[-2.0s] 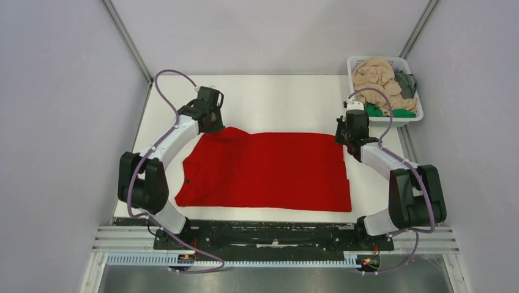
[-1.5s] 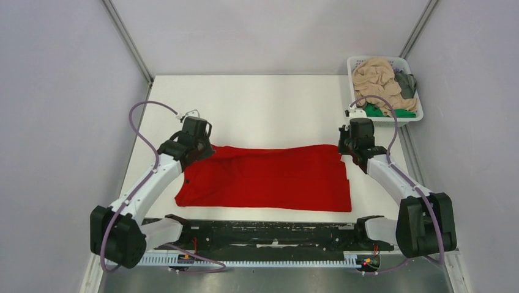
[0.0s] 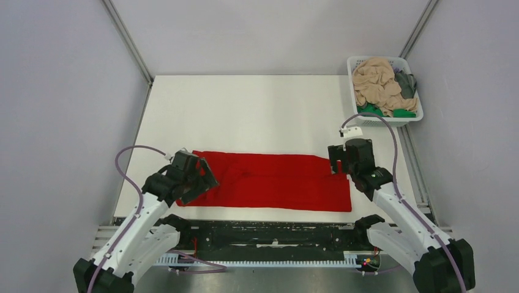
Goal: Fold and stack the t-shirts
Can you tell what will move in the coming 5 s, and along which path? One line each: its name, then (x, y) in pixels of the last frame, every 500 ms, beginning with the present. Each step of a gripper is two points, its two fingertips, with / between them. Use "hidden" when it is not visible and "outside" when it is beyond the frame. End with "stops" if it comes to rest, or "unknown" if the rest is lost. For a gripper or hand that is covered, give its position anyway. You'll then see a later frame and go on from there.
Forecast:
robot's left gripper: (198, 195)/(217, 183) (216, 174)/(235, 165) (231, 177)/(250, 170) (239, 192)/(259, 190) (238, 182)/(258, 183) (219, 170)/(240, 164) (215, 175)/(235, 168) (213, 174)/(233, 167) stops
robot's right gripper: (335, 161)/(359, 157) (337, 150)/(362, 152) (334, 153)/(358, 154) (329, 160)/(352, 161) (332, 163)/(351, 167) (335, 167)/(345, 170) (333, 168)/(342, 171) (339, 160)/(341, 160) (338, 153)/(353, 152) (335, 161)/(342, 163) (336, 162)/(339, 163)

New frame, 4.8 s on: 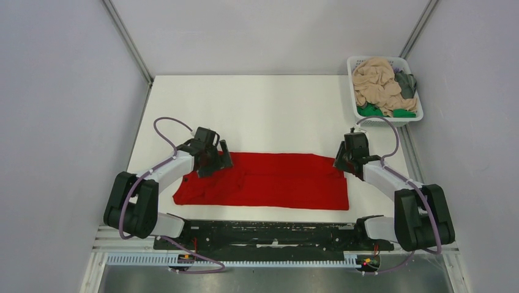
red t-shirt: (262, 180) (262, 179) (263, 177) (261, 175) (266, 154) (269, 141) stops
robot's left gripper: (212, 173)/(231, 166) (212, 173)/(231, 165) (212, 173)/(231, 165) (211, 168)/(231, 159) (232, 122)/(248, 111) (281, 92)/(290, 81) (275, 90)/(287, 79) (252, 95)/(270, 86) (228, 183)/(248, 177) (229, 196)/(241, 193) (239, 195)/(239, 195)
robot's right gripper: (335, 163)/(341, 165) (339, 161)/(339, 161) (346, 152)/(353, 152) (315, 149)/(336, 148) (292, 166)/(310, 159) (266, 200)/(276, 184) (265, 187)/(276, 170) (280, 186)/(295, 172) (287, 204)/(298, 194) (288, 203)/(295, 196) (290, 202)/(293, 199)

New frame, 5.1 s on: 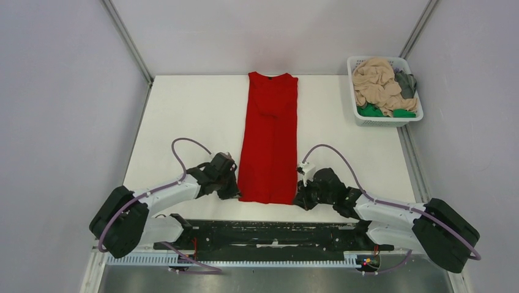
red t-shirt: (269, 140) (269, 148) (269, 135) (269, 126) (269, 123) (269, 121) (270, 121) (270, 121) (270, 121) (268, 127) (263, 138)
robot's left gripper: (241, 195)/(241, 195) (242, 206)/(242, 206) (253, 172)/(253, 172) (245, 139)/(245, 139) (248, 125)/(248, 125) (241, 112)/(256, 102) (228, 143)/(245, 134) (235, 159)/(246, 153) (244, 156)/(247, 155) (245, 159)/(245, 159) (235, 162)/(235, 162)
robot's right gripper: (292, 202)/(292, 202) (293, 210)/(293, 209) (288, 177)/(288, 177) (293, 145)/(293, 145) (291, 130)/(292, 130) (283, 115)/(301, 112) (289, 146)/(306, 142) (289, 164)/(299, 161) (291, 160)/(297, 158) (292, 160)/(292, 160) (286, 163)/(286, 163)

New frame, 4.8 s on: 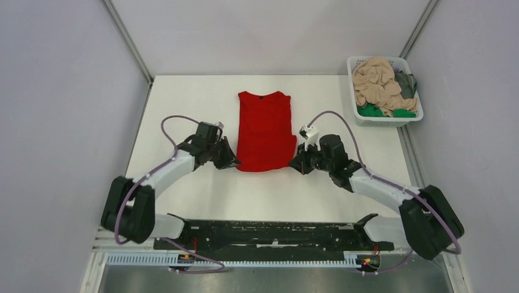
red t-shirt: (265, 133) (260, 143) (258, 141) (258, 139) (258, 138) (259, 138) (259, 136) (260, 139) (263, 143) (266, 148) (267, 150)
robot's left gripper: (240, 164)/(240, 164) (228, 158)/(228, 158) (226, 136)/(226, 136) (231, 120)/(231, 120) (235, 116)/(239, 113) (235, 115)/(250, 103) (245, 116)/(260, 106) (240, 129)/(256, 119) (244, 122)/(261, 113) (247, 156)/(264, 146) (233, 149)/(251, 139)
robot's right gripper: (289, 163)/(289, 163) (282, 161)/(282, 161) (284, 143)/(285, 143) (287, 129)/(288, 129) (286, 123)/(289, 123) (282, 122)/(296, 120) (268, 125)/(281, 123) (270, 130)/(283, 126) (274, 140)/(288, 133) (277, 167)/(289, 162) (286, 149)/(301, 143)

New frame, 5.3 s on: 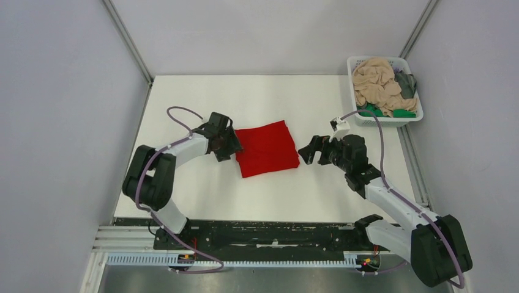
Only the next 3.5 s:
red t-shirt: (267, 150) (255, 141) (216, 122) (192, 111) (175, 104) stops
robot's left gripper: (230, 157)/(243, 150) (233, 137)/(233, 137) (191, 111)/(191, 111) (162, 100)/(162, 100) (147, 98)/(165, 90) (167, 86)/(187, 79) (215, 142)/(236, 138) (208, 153)/(229, 147)
robot's right gripper: (299, 150)/(317, 147) (311, 156)/(331, 153) (323, 153)/(346, 152) (320, 144)/(343, 143) (320, 142)/(343, 141) (322, 137)/(345, 137) (328, 153)/(350, 154) (330, 157)/(352, 159)

